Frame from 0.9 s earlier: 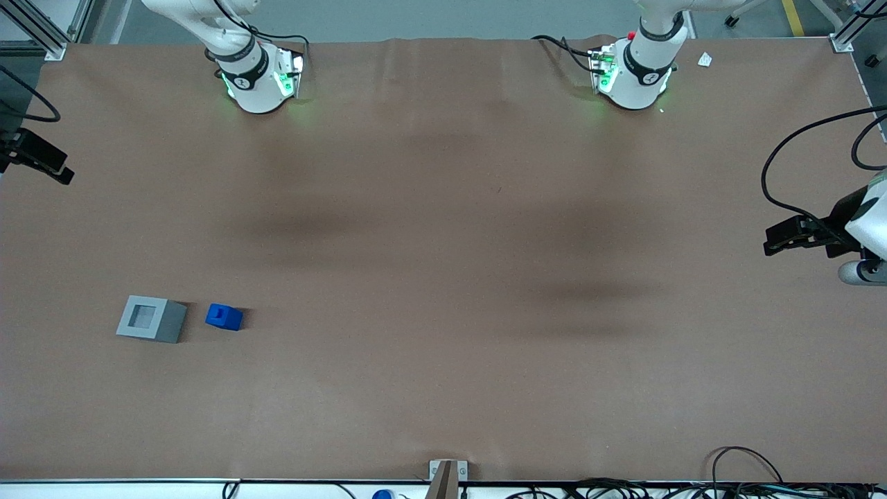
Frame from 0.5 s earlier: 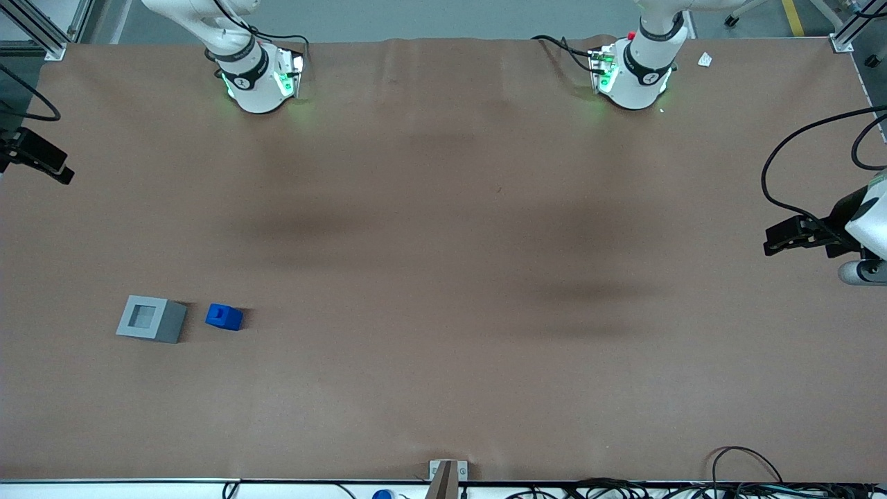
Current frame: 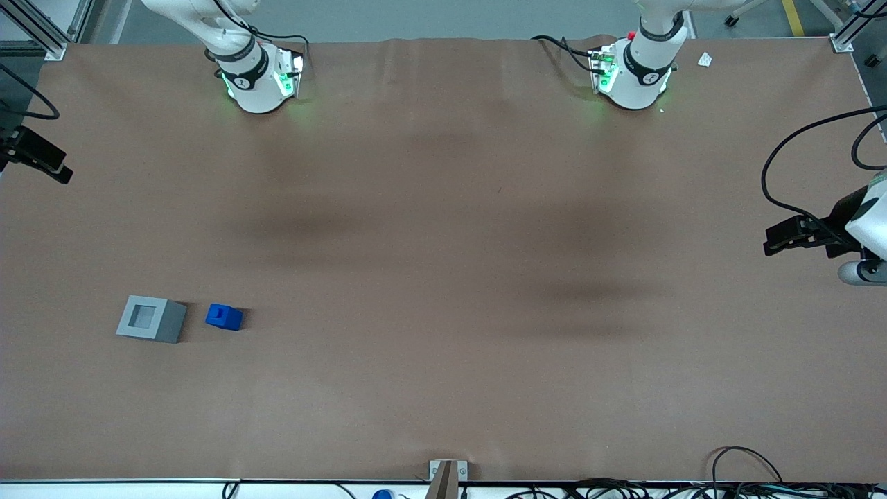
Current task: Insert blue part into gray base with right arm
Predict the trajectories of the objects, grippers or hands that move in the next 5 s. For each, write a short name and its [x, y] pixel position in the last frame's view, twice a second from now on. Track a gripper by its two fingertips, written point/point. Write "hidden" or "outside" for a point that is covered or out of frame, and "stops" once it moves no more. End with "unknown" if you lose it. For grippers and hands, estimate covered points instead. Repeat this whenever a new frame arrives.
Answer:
gripper: [9, 169]/[68, 179] [9, 169]/[68, 178] [8, 168]/[67, 178] [7, 168]/[66, 178] [3, 169]/[63, 180] [2, 169]/[62, 180] [4, 172]/[64, 183] [43, 224]/[96, 234] [103, 273]/[148, 282] [154, 292]/[194, 300] [174, 307]/[213, 314]

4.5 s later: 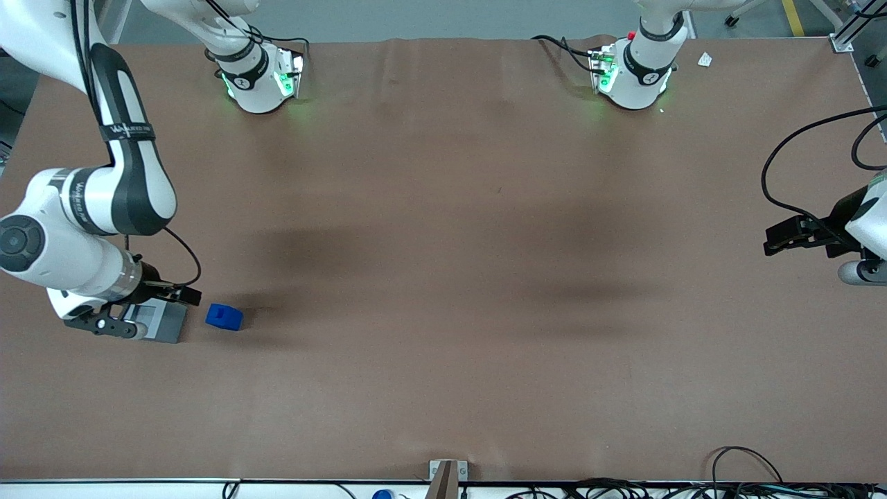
blue part: [224, 317] [224, 317] [224, 317] [224, 317] [224, 317] [224, 317] [198, 315] [138, 313] stops
gripper: [155, 292]/[195, 300] [175, 307]/[214, 314] [193, 311]/[230, 318] [196, 312]/[233, 319] [204, 313]/[235, 318] [211, 314]/[230, 318] [190, 312]/[210, 316] [117, 310]/[139, 312] [125, 311]/[146, 313] [123, 309]/[143, 311] [118, 310]/[138, 312]

